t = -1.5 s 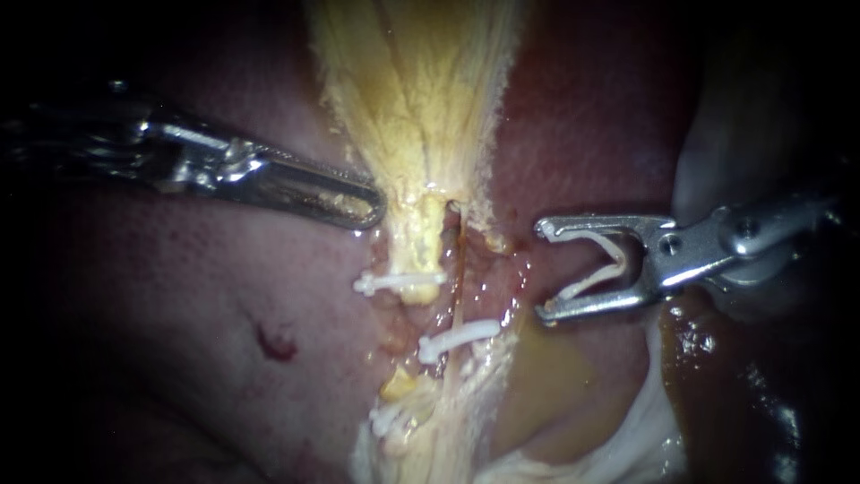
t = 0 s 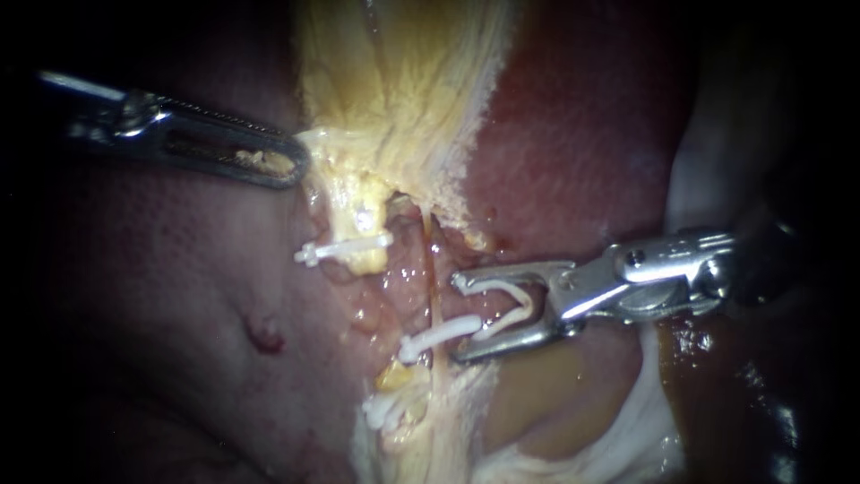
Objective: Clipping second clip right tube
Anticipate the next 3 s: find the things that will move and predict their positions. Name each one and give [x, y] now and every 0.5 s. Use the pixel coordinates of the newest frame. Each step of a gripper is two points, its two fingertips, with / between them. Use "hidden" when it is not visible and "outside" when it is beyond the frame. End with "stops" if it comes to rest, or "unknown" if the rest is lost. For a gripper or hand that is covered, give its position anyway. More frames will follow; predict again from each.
white surgical clip: [497, 312] [467, 318] [443, 327] [448, 347] [450, 355] [447, 354] [441, 350]
right gripper: [454, 280]/[456, 355] [421, 288]/[425, 361] [394, 299]/[402, 371] [393, 322]/[408, 397] [392, 333]/[408, 404] [392, 345]/[404, 391] [390, 354]/[396, 368]

